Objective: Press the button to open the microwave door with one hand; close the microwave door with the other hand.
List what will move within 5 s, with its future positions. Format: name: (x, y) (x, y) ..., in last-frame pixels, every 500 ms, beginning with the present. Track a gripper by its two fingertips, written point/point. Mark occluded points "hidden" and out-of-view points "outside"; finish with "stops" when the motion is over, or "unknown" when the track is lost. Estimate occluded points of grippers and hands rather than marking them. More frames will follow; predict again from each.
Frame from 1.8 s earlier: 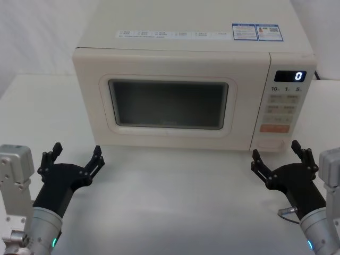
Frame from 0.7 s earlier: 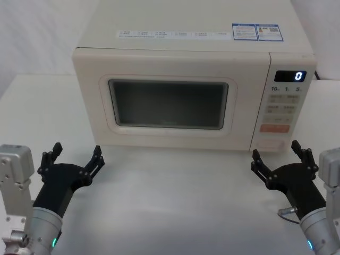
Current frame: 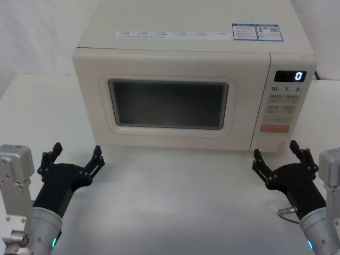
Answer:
robot's right gripper: (259, 146)/(293, 139) (267, 145)/(285, 141) (276, 145)/(278, 145) (277, 145)/(278, 145) (277, 145)/(278, 145) (273, 142)/(274, 142) (267, 143)/(268, 143) (261, 147)/(262, 147) (261, 147)/(262, 147) (267, 144)/(268, 144) (268, 142)/(269, 142)

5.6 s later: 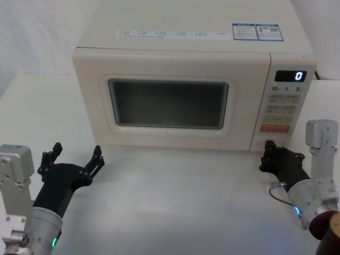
cream microwave door: (171, 99) (171, 99) (171, 99) (173, 98) (172, 100) (148, 140) (104, 156) (113, 156) stops
robot's right gripper: (270, 140)/(271, 140) (269, 140)/(270, 140) (270, 138)/(271, 138) (275, 135)/(276, 135) (273, 134)/(274, 134) (271, 134)/(272, 134) (276, 141)/(277, 141) (280, 144)/(281, 144) (293, 139)/(294, 139) (331, 127)/(332, 127) (337, 125)/(338, 124)

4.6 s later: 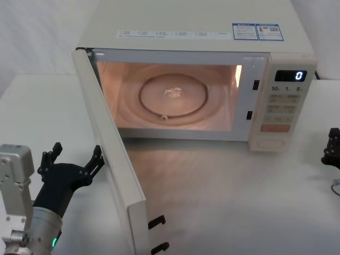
robot's right gripper: (335, 127)/(337, 127) (335, 124)/(336, 124) (325, 125)/(326, 125) (319, 124)/(332, 122) (311, 124)/(339, 120) (309, 125)/outside stops

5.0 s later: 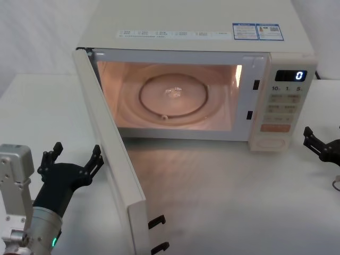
cream microwave door: (114, 156) (114, 156) (114, 156) (114, 156) (114, 156) (116, 155) (120, 154) (124, 154) (144, 140) (164, 127) (167, 118)
robot's left gripper: (61, 145)/(96, 147) (68, 145)/(88, 146) (76, 147)/(79, 147) (77, 147)/(78, 148) (76, 148)/(78, 148) (53, 146)/(54, 146) (74, 146)/(76, 147) (123, 160)/(124, 160) (166, 147)/(166, 148) (193, 118)/(194, 119) (220, 89)/(221, 89)

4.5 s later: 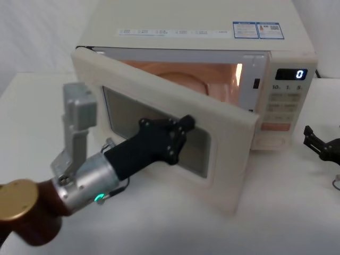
cream microwave door: (164, 127) (167, 118) (171, 109) (171, 105) (171, 103) (169, 101) (171, 99) stops
robot's left gripper: (193, 118)/(194, 119) (220, 89)/(221, 89) (243, 82)/(244, 82) (248, 77)/(249, 77) (249, 76)/(250, 76) (241, 74)/(242, 74) (240, 72)/(241, 73) (245, 71)/(246, 71) (244, 94)/(245, 95) (189, 116)/(190, 117) (114, 134)/(115, 134)

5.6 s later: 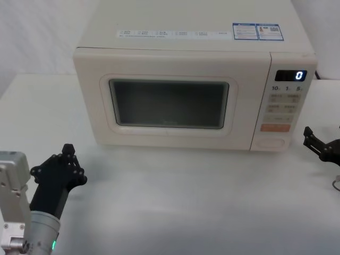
robot's left gripper: (68, 146)/(69, 146) (71, 156)/(72, 156) (74, 156)/(75, 156) (74, 156)/(75, 156) (69, 154)/(82, 154) (61, 153)/(91, 154) stops

